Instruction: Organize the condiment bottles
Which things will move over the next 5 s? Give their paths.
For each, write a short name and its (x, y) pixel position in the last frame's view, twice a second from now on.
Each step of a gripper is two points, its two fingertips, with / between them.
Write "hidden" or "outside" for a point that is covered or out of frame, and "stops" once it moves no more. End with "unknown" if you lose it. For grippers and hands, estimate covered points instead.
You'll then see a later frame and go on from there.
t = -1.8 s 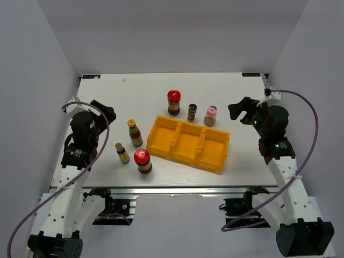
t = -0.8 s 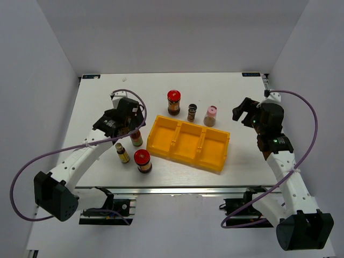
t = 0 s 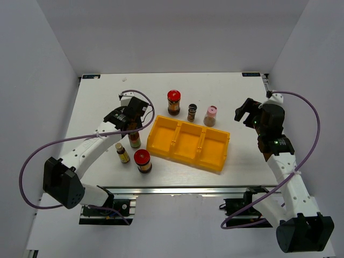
yellow-capped sauce bottle with green label: (133, 135) (149, 117) (159, 114) (163, 119) stops
small bottle with yellow label: (123, 153) (123, 153) (123, 153) (123, 153) (123, 153) (123, 153) (123, 153) (123, 153) (123, 153) (123, 154) (130, 135)
robot's left gripper: (128, 127)/(136, 125) (137, 103)/(145, 102) (157, 105)/(165, 106) (159, 108)/(167, 109) (161, 113)/(169, 113) (153, 109)/(171, 110) (117, 134)/(136, 126) (104, 153)/(122, 142) (109, 149)/(125, 141) (117, 148)/(123, 145) (120, 130)/(127, 127)
robot's right gripper: (237, 110)/(254, 115) (237, 110)/(254, 115) (238, 110)/(254, 115) (238, 110)/(254, 115) (238, 111)/(255, 115) (237, 111)/(254, 116) (236, 111)/(253, 116) (234, 113)/(250, 117) stops

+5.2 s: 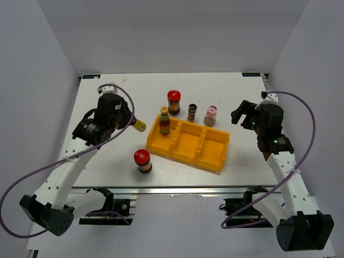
small bottle with yellow label: (135, 123) (157, 128) (161, 131) (160, 135) stops
robot's left gripper: (127, 118)/(134, 116) (151, 122)/(157, 122) (155, 126)/(162, 125) (156, 129)/(163, 129) (146, 126)/(165, 124) (129, 140)/(147, 135) (121, 151)/(138, 145) (118, 153)/(135, 147) (119, 152)/(137, 146) stops
robot's right gripper: (232, 113)/(249, 116) (233, 113)/(250, 117) (233, 113)/(250, 117) (233, 113)/(249, 117) (228, 114)/(245, 116) (197, 117)/(212, 112) (178, 97)/(193, 91) (165, 99)/(179, 93) (167, 102)/(180, 96) (168, 101)/(179, 96) (171, 102)/(183, 97)

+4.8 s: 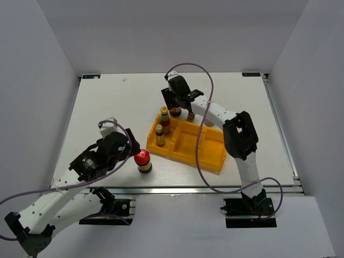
red-lidded sauce jar: (175, 104) (180, 98) (194, 116) (193, 127) (192, 131) stops
red-lidded sauce jar: (143, 161) (143, 161) (143, 161) (143, 161) (143, 161) (143, 161) (143, 161) (144, 162) (150, 162) (172, 155) (181, 144)
robot's left gripper: (121, 150)/(138, 144) (122, 150)/(140, 144) (124, 149)/(142, 144) (127, 150)/(144, 145) (127, 152)/(145, 148) (130, 158)/(148, 155) (131, 160)/(149, 157) (135, 159)/(149, 158) (140, 161)/(154, 162) (165, 148)/(179, 152) (174, 138)/(188, 142)
robot's right gripper: (169, 103)/(181, 98) (174, 96)/(187, 91) (189, 110)/(203, 106) (188, 127)/(201, 121) (187, 128)/(199, 123) (187, 130)/(199, 124) (185, 123)/(200, 117) (198, 115)/(215, 113) (202, 114)/(220, 113) (217, 110)/(236, 113) (223, 113)/(241, 117)

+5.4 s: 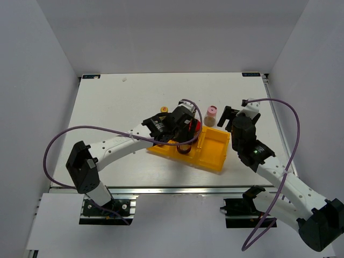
pink-capped spice shaker: (211, 116) (211, 116) (211, 116) (211, 116) (211, 116) (211, 116) (217, 111) (220, 119) (218, 137) (217, 139) (218, 140)
robot's left gripper: (178, 134)/(192, 138) (180, 135)/(194, 140) (181, 134)/(198, 139) (170, 122)/(189, 126) (134, 119)/(152, 115) (124, 116)/(142, 111) (124, 117)/(141, 111) (129, 120)/(145, 115) (131, 124)/(147, 119) stops
robot's right gripper: (224, 113)/(242, 117) (224, 114)/(242, 118) (217, 115)/(234, 117) (206, 112)/(223, 112) (203, 110)/(218, 110) (208, 108)/(217, 109) (212, 103)/(222, 104) (220, 118)/(230, 119) (215, 131)/(225, 131) stops

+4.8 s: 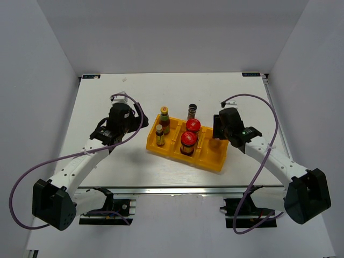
small black-capped spice jar: (192, 112) (192, 112) (192, 112) (192, 112) (192, 112) (192, 111) (196, 104) (210, 111) (214, 141) (215, 151) (216, 153)
robot's left gripper: (130, 123)/(147, 118) (130, 122)/(146, 117) (130, 123)/(146, 118) (126, 123)/(142, 118) (119, 124)/(135, 118) (118, 125)/(134, 118) (119, 125)/(134, 118) (124, 123)/(139, 115) (132, 126)/(147, 121) (129, 127)/(146, 121) (128, 129)/(144, 123)
robot's right gripper: (214, 131)/(224, 131) (210, 132)/(227, 131) (208, 118)/(226, 118) (188, 103)/(204, 102) (185, 104)/(200, 103) (188, 110)/(200, 109) (192, 103)/(200, 103) (209, 108)/(219, 107) (213, 140)/(222, 139) (213, 149)/(222, 148) (214, 151)/(222, 150)

